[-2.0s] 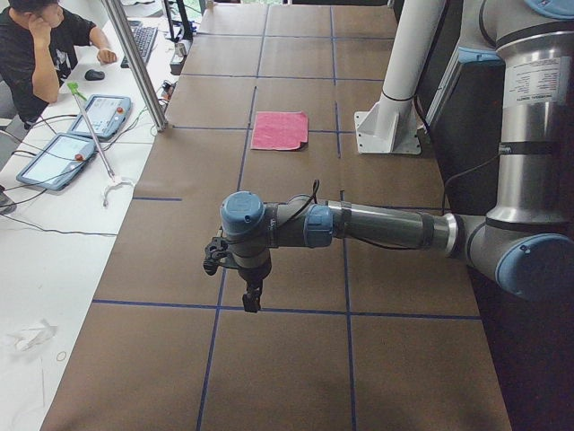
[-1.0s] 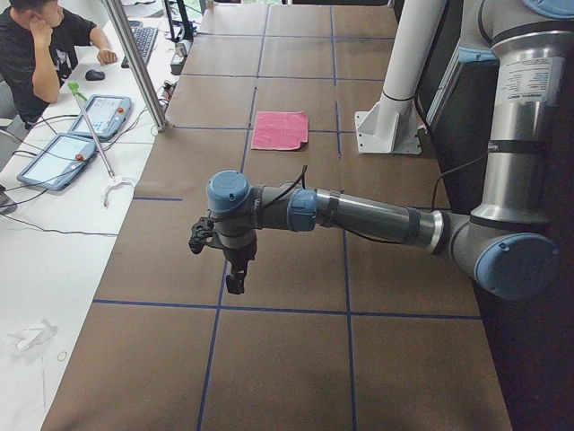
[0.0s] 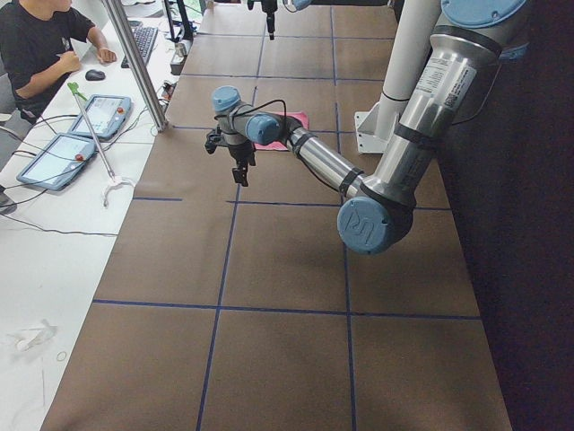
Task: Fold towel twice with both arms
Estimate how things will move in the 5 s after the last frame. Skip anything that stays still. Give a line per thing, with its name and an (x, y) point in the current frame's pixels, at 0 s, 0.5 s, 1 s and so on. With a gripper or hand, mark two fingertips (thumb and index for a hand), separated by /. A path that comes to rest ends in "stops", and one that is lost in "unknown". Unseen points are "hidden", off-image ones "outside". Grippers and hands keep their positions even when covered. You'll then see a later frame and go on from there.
hand on the right: (99, 60)/(107, 62) (96, 60)/(105, 62) (94, 59)/(102, 61) (101, 34)/(110, 35) (118, 22)/(128, 21) (141, 18)/(151, 17) (165, 14)/(175, 12) (167, 13)/(178, 12) stops
robot's left gripper: (246, 187)/(253, 168) (269, 160)/(269, 143) (296, 146)/(290, 132) (308, 144)/(300, 130) (310, 144)/(300, 130) (307, 144)/(296, 132) (304, 149)/(294, 136) (305, 154)/(295, 141) stops
robot's right gripper: (273, 41)/(274, 34) (283, 69)/(286, 59) (295, 86)/(300, 77) (303, 98)/(310, 89) (296, 101)/(304, 91) (288, 104)/(297, 94) (287, 110)/(296, 100) (297, 111)/(305, 101) stops

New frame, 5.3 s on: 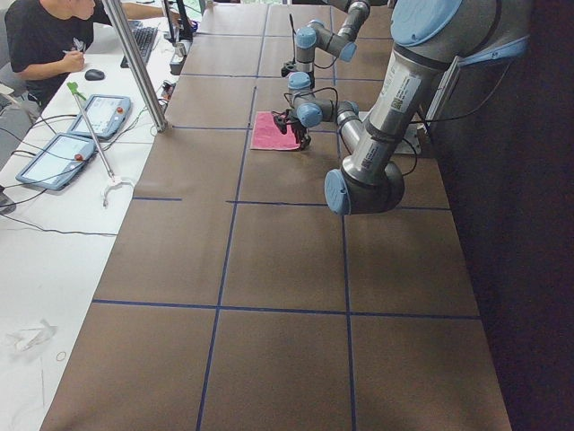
hand on the left: (78, 52)/(83, 57) (78, 52)/(83, 57) (78, 52)/(83, 57) (78, 52)/(83, 57) (78, 52)/(83, 57) (78, 52)/(83, 57) (77, 53)/(83, 57) (77, 53)/(82, 57) (74, 53)/(79, 57) (74, 57)/(80, 61) (53, 46)/(56, 48)
hand on the right: (169, 16)/(179, 15) (169, 16)/(179, 15) (169, 16)/(179, 15) (169, 16)/(179, 15) (169, 16)/(179, 15) (168, 16)/(179, 15) (167, 16)/(178, 14) (156, 18)/(167, 16) (109, 31)/(118, 30) (101, 34)/(110, 33) outside
robot's right gripper: (301, 111)/(310, 101) (301, 110)/(310, 100) (301, 110)/(310, 100) (302, 113)/(310, 103) (301, 116)/(309, 106) (298, 121)/(307, 111) (298, 121)/(306, 111) (299, 118)/(307, 109) (300, 118)/(306, 111) (301, 118)/(306, 113) (303, 116)/(304, 115)

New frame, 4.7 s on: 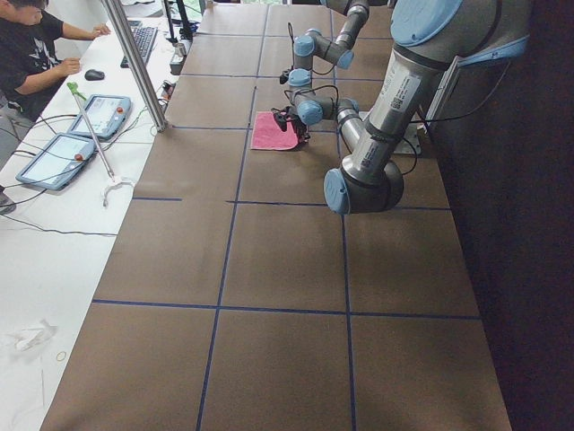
hand on the left: (74, 59)/(80, 64) (33, 34)/(33, 32) (4, 17)/(0, 11) (6, 18)/(1, 11) (7, 18)/(1, 12) outside outside outside outside outside outside
robot's left gripper: (301, 145)/(301, 144) (301, 145)/(301, 144) (300, 143)/(300, 143) (304, 139)/(304, 139) (309, 137)/(309, 137) (309, 136)/(308, 136) (299, 136)/(299, 135) (292, 137)/(292, 137) (287, 141)/(287, 141) (281, 144)/(281, 143) (277, 143)/(277, 143)
robot's right gripper: (302, 117)/(305, 114) (304, 115)/(304, 115) (303, 114)/(303, 114) (304, 111)/(304, 111) (309, 108)/(309, 108) (301, 105)/(301, 105) (296, 104)/(296, 104) (291, 105)/(292, 105) (285, 107)/(285, 106) (279, 110)/(279, 110) (276, 110)/(276, 109)

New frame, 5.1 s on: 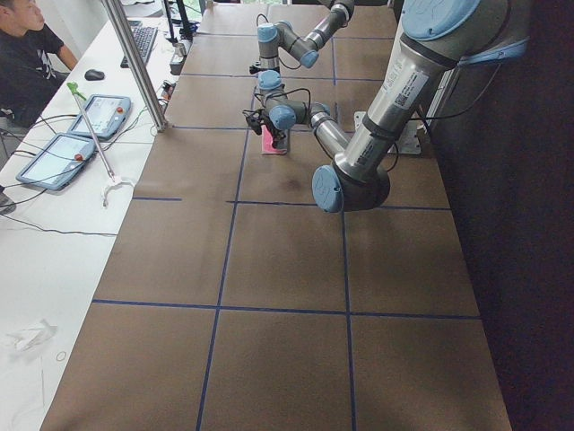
robot's left gripper: (276, 143)/(276, 143) (275, 143)/(275, 142) (275, 144)/(267, 135) (265, 147)/(256, 130) (267, 151)/(262, 131) (279, 156)/(277, 136) (289, 156)/(289, 138) (289, 157)/(289, 141) stops
robot's right gripper: (276, 109)/(276, 109) (274, 109)/(275, 109) (264, 110)/(271, 107) (242, 91)/(255, 87) (243, 72)/(254, 68) (252, 67)/(260, 62) (252, 65)/(260, 60) (254, 55)/(261, 50) (256, 46)/(260, 39) stops

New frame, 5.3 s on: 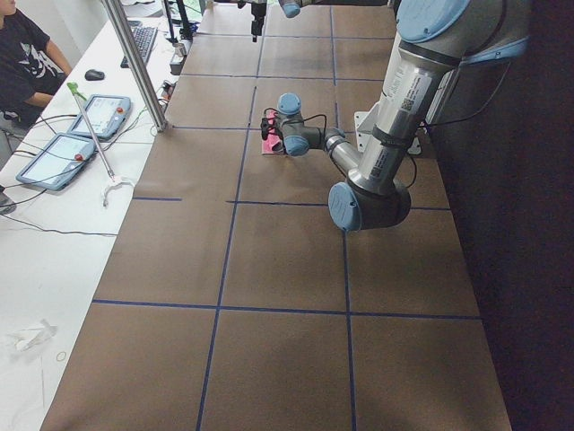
pink and grey towel: (274, 134) (274, 134) (274, 134) (274, 132) (274, 130) (274, 128) (274, 123) stops
robot's left gripper: (286, 154)/(286, 145) (284, 152)/(284, 145) (283, 150)/(283, 147) (281, 144)/(281, 143) (279, 128)/(279, 127) (276, 119)/(276, 119) (272, 108)/(272, 108) (280, 104)/(281, 104) stops

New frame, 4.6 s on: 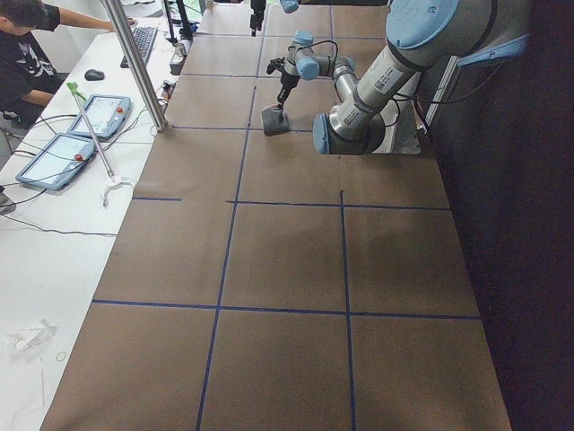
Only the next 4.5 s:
hand on the right: (124, 28)/(136, 22) (124, 28)/(136, 22) (123, 28)/(134, 23) (120, 30)/(131, 25) (117, 31)/(128, 28) (115, 33)/(125, 30) (112, 35)/(122, 32) stops
robot's left gripper: (280, 109)/(281, 109) (283, 107)/(283, 106) (277, 102)/(283, 94) (266, 111)/(274, 98) (246, 130)/(255, 114) (219, 178)/(231, 157) (194, 260)/(209, 233) (201, 322)/(217, 290) (207, 326)/(220, 293) (250, 325)/(259, 292)
robot's right gripper: (255, 38)/(260, 33) (255, 38)/(260, 32) (255, 37)/(260, 32) (254, 36)/(259, 31) (253, 30)/(256, 24) (256, 14)/(256, 7) (266, 7)/outside (276, 7)/outside (281, 7)/outside (281, 6)/outside

